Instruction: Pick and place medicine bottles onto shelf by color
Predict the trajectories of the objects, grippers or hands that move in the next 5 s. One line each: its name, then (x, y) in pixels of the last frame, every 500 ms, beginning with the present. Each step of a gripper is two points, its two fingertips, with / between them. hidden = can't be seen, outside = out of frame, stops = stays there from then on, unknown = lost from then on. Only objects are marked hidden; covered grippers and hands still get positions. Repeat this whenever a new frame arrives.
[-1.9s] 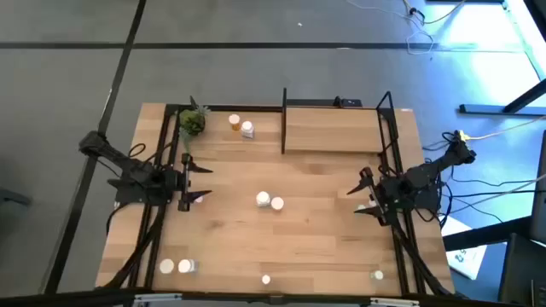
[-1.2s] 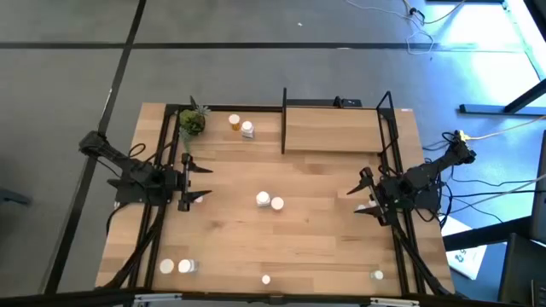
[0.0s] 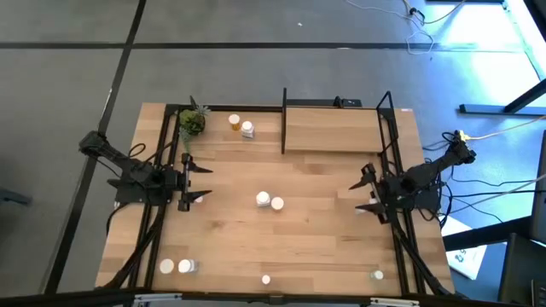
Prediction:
robot's left gripper: (213, 173)/(212, 191) (213, 173)/(212, 191) (213, 173)/(212, 191) (210, 165)/(211, 183) (202, 149)/(206, 169) (211, 153)/(213, 172) (222, 160)/(226, 178) (229, 161)/(233, 179) stops
robot's right gripper: (355, 205)/(349, 188) (356, 189)/(352, 172) (353, 174)/(355, 156) (348, 175)/(350, 158) (352, 186)/(349, 167) (351, 186)/(349, 168) (351, 188)/(348, 170) (351, 188)/(348, 170) (351, 187)/(348, 171) (349, 180)/(348, 164) (344, 184)/(347, 169)

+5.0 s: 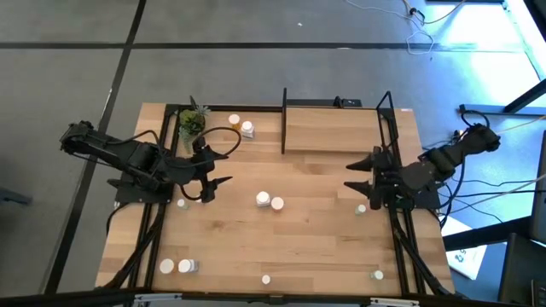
robot's right gripper: (344, 184)/(347, 169) (351, 213)/(353, 197) (357, 218)/(358, 201) (361, 216)/(361, 200) (360, 217)/(360, 201) (360, 216)/(360, 201) (360, 215)/(360, 202) (360, 214)/(360, 203) (360, 215)/(360, 205) (356, 216)/(356, 209) (349, 216)/(351, 209)

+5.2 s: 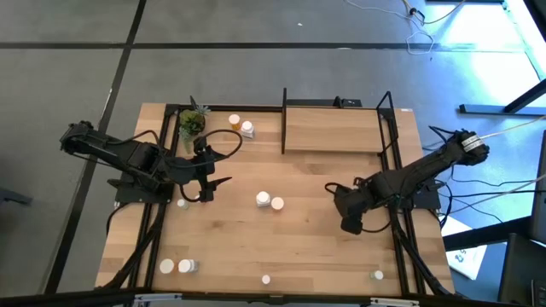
robot's left gripper: (229, 158)/(232, 177) (229, 158)/(232, 177) (229, 145)/(235, 163) (226, 129)/(234, 145) (219, 118)/(231, 130) (216, 112)/(228, 124) (214, 108)/(226, 120) (214, 108)/(226, 120) (210, 105)/(224, 116) stops
robot's right gripper: (345, 214)/(347, 207) (335, 191)/(339, 186) (337, 153)/(343, 150) (348, 125)/(355, 124) (353, 117)/(360, 118) (355, 115)/(361, 116) (356, 115)/(363, 115) (357, 114)/(364, 114) (360, 114)/(366, 114) (359, 114)/(366, 114) (355, 114)/(361, 115)

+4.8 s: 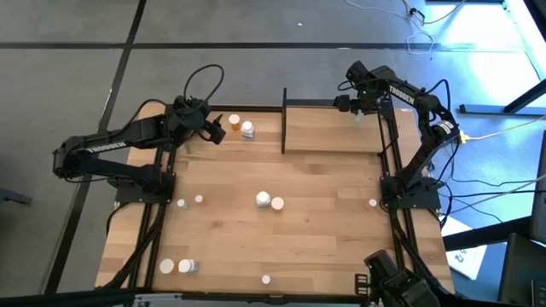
robot's right gripper: (356, 114)/(363, 115) (354, 117)/(361, 118) (354, 117)/(360, 117) (352, 117)/(361, 117) (351, 115)/(361, 116) (355, 107)/(365, 108) (339, 111)/(349, 111) (333, 121)/(342, 120) (335, 123)/(344, 121) (338, 120)/(348, 119) (339, 119)/(349, 118)

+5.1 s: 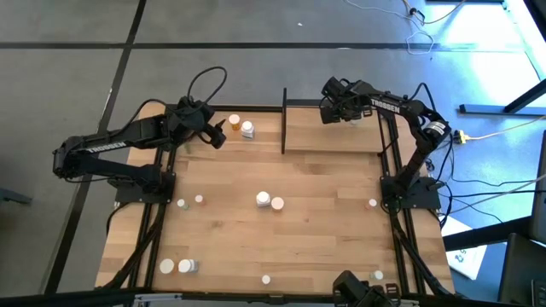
robot's left gripper: (213, 107)/(225, 120) (213, 107)/(225, 120) (213, 107)/(225, 120) (213, 107)/(225, 120) (213, 107)/(225, 120) (213, 107)/(225, 120) (211, 110)/(223, 123) (217, 124)/(223, 140) (202, 155)/(203, 172) stops
robot's right gripper: (340, 119)/(349, 118) (342, 120)/(351, 118) (344, 119)/(353, 117) (340, 122)/(350, 120) (340, 122)/(350, 121) (333, 128)/(342, 125) (319, 154)/(322, 145) (314, 177)/(316, 167) (311, 177)/(313, 167) (300, 179)/(300, 169) (294, 185)/(295, 175)

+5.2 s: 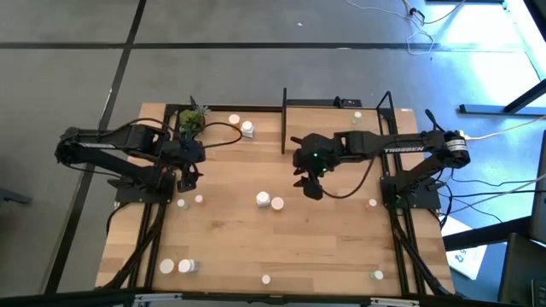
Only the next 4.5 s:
robot's right gripper: (294, 186)/(294, 175) (293, 187)/(294, 176) (288, 195)/(288, 182) (284, 207)/(282, 194) (283, 207)/(282, 194) (283, 207)/(282, 194) (276, 206)/(276, 193) stops

